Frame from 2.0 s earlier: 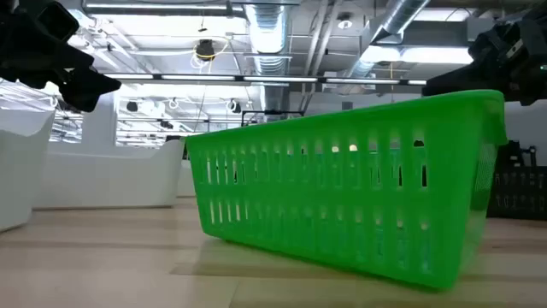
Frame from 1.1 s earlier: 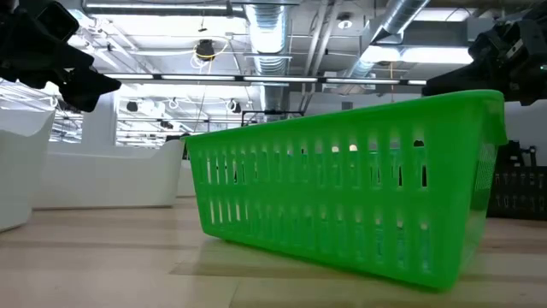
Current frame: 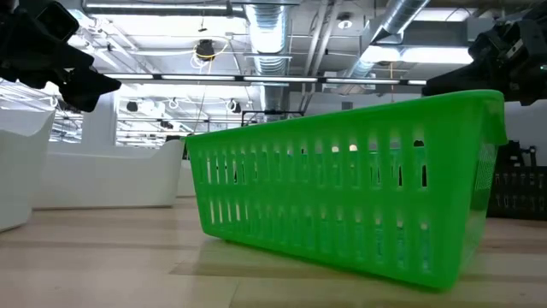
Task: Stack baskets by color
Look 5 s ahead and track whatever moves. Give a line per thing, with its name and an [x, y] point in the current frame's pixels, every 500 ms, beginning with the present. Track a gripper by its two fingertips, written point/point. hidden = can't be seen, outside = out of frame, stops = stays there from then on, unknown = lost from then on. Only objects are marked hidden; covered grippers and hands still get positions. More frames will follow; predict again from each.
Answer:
black slotted basket: [521, 192] [521, 192] [521, 192] [521, 192] [521, 192] [521, 192] [521, 192] [521, 192] [521, 192] [524, 143] [526, 82]
left gripper: [94, 59]/[121, 84] [102, 53]/[125, 81] [116, 44]/[130, 80] [122, 47]/[132, 83] [96, 9]/[119, 17] [124, 0]/[141, 0] outside outside outside outside outside
right gripper: [426, 82]/[421, 92] [426, 82]/[421, 92] [426, 80]/[421, 92] [425, 69]/[423, 82] [420, 13]/[418, 23] [478, 73]/[469, 74] [512, 145]/[491, 143] [507, 174]/[488, 172] [496, 182]/[489, 181] [517, 130]/[515, 129] [545, 62]/[545, 62]

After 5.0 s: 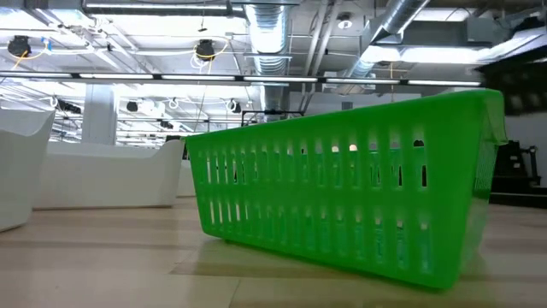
right gripper: [545, 62]/[545, 62] outside outside outside outside outside [423, 161]/[405, 161] [424, 171]/[410, 171] [419, 172]/[411, 172] [409, 149]/[404, 149] [406, 84]/[402, 84]

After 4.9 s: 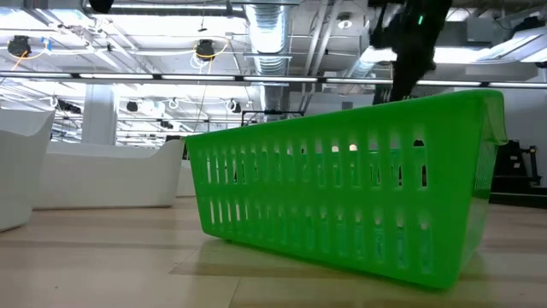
black slotted basket: [404, 118] [436, 48] [506, 33] [538, 48] hidden hidden [544, 56] hidden hidden hidden hidden
right gripper: [397, 106]/[393, 106] [431, 22]/[427, 22] outside outside outside outside outside outside outside outside outside

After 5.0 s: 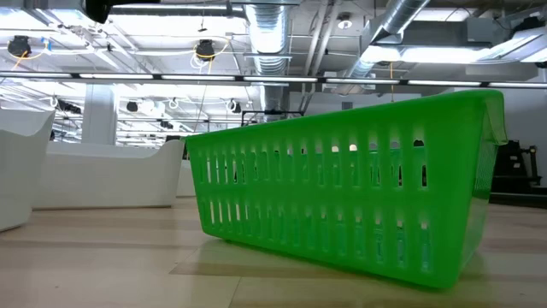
green slotted basket: hidden hidden hidden hidden hidden hidden hidden hidden [353, 103] [371, 35] [373, 19]
right gripper: outside outside outside outside outside [329, 67]/[323, 70] [330, 71]/[327, 73] [331, 77]/[331, 77] [332, 83]/[336, 81] outside outside

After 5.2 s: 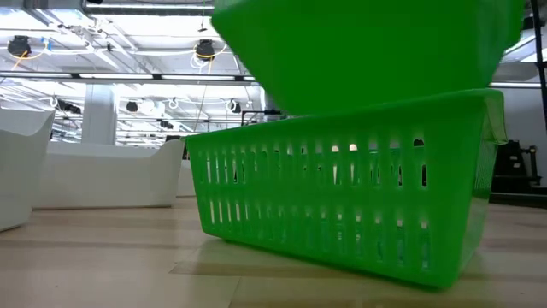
green slotted basket: [349, 185] [349, 185] [349, 185] [349, 185] [349, 185] [357, 186] [368, 187] [376, 187] stops
green slotted basket: [369, 26] [376, 22] [368, 21] [376, 36] [375, 37] [375, 56] [377, 80] [378, 100] [377, 105] [376, 111] [376, 126]
right gripper: outside outside outside outside outside outside outside [306, 64]/[314, 62] [303, 70]/[311, 69] [300, 77]/[309, 75] [296, 74]/[308, 77]

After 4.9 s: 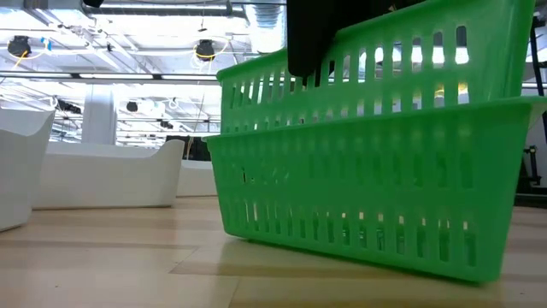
green slotted basket: [377, 115] [374, 169] stops
right gripper: [298, 77]/[309, 78] [288, 63]/[301, 75] [244, 68]/[250, 71] [258, 113]/[264, 114] [265, 147]/[273, 148] [267, 169]/[277, 169] [273, 176]/[281, 176] [276, 178]/[281, 178] [276, 140]/[280, 139] [275, 92]/[279, 91] [274, 44]/[278, 42]

